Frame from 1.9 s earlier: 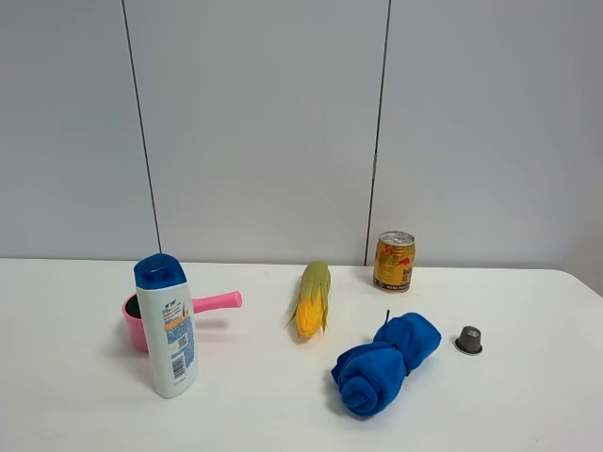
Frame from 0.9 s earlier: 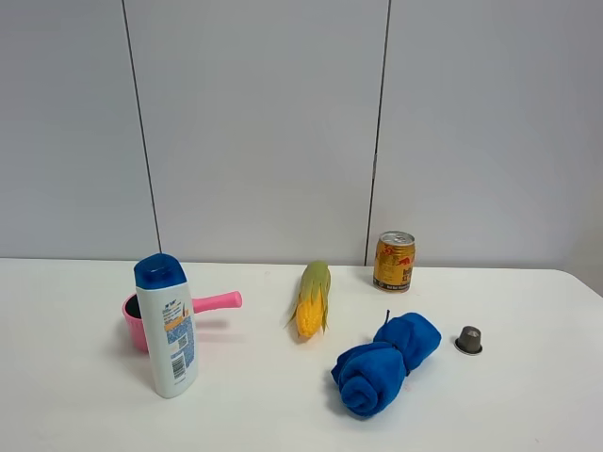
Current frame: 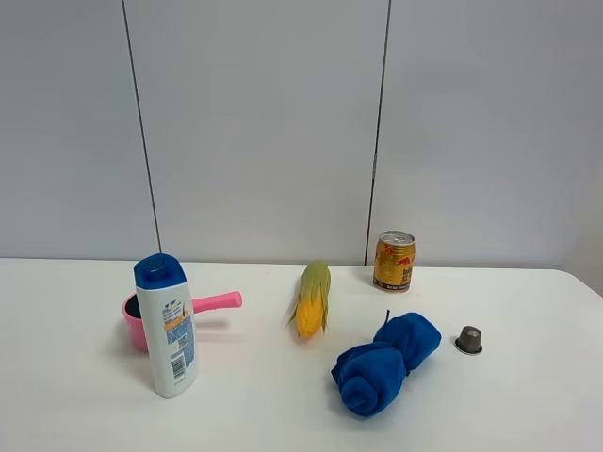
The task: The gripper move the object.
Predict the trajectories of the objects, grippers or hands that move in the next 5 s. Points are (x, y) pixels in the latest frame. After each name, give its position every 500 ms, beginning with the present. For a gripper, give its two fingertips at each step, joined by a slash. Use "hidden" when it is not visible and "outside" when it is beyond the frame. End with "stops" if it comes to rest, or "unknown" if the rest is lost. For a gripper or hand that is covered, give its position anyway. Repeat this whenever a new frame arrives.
black robot gripper: outside outside (257, 61)/(330, 94) (146, 101)/(241, 126) (7, 134)/(143, 144) (46, 174)/(159, 157) (71, 230)/(170, 194) (94, 304)/(182, 256) (126, 316)/(207, 267) (125, 328)/(203, 282) (126, 346)/(198, 300)

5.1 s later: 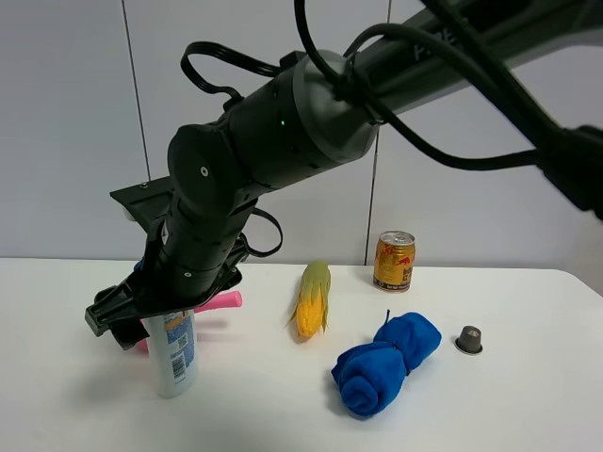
white shampoo bottle with blue cap: (167, 326) (164, 329) (167, 328) (188, 297) (262, 265) (328, 246) (365, 242) (377, 251) (378, 257) (373, 260) (371, 262)
black robot gripper: (126, 348)/(197, 302) (143, 336)/(185, 310) (146, 334)/(188, 310) (163, 297)/(214, 269) (238, 261)/(285, 238) (306, 240)/(349, 222) (345, 238)/(386, 224) (359, 252)/(397, 238) (362, 261)/(397, 247) (355, 264)/(395, 249) (349, 265)/(401, 247)

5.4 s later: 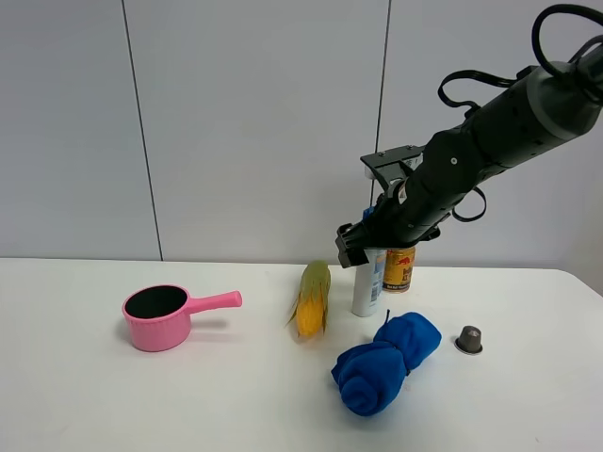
black robot gripper: (344, 266)/(406, 246) (354, 238)/(413, 218) (354, 147)/(429, 136) (391, 133)/(472, 129) (541, 126)/(601, 127) outside outside outside outside outside outside

